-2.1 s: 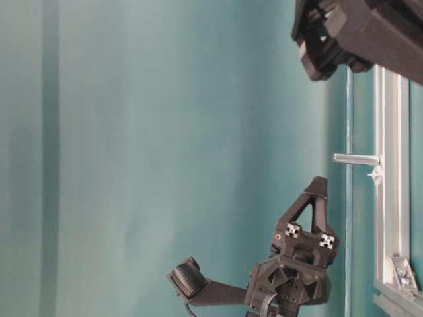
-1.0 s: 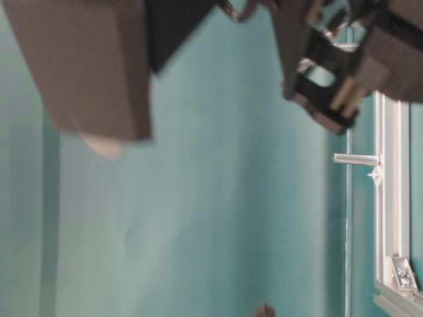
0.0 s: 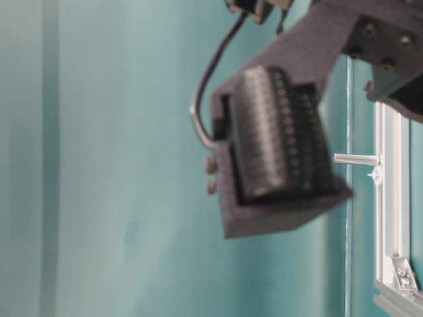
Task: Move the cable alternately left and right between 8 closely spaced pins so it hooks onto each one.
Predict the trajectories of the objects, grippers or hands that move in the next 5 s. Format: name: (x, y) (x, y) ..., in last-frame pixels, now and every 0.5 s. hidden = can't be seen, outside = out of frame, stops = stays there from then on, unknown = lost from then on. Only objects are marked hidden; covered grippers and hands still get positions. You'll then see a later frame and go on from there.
robot's right gripper: outside outside outside outside outside outside outside outside outside outside (403, 1)

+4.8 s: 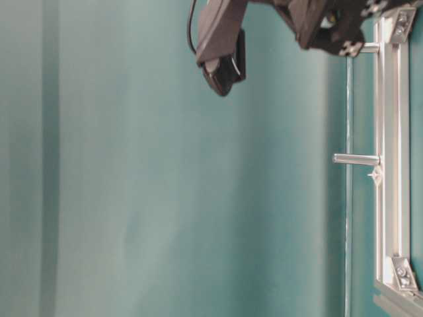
cable with white connector: hidden (407, 17) (416, 102) hidden hidden hidden hidden hidden hidden hidden hidden
robot's right gripper: outside (372, 44) (384, 124) outside outside outside outside outside outside outside outside

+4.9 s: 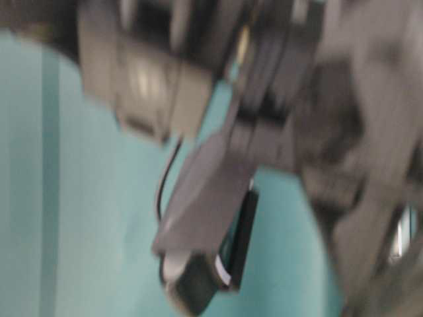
robot's right gripper: outside outside outside outside outside (406, 219) (367, 248) (360, 308) outside outside outside

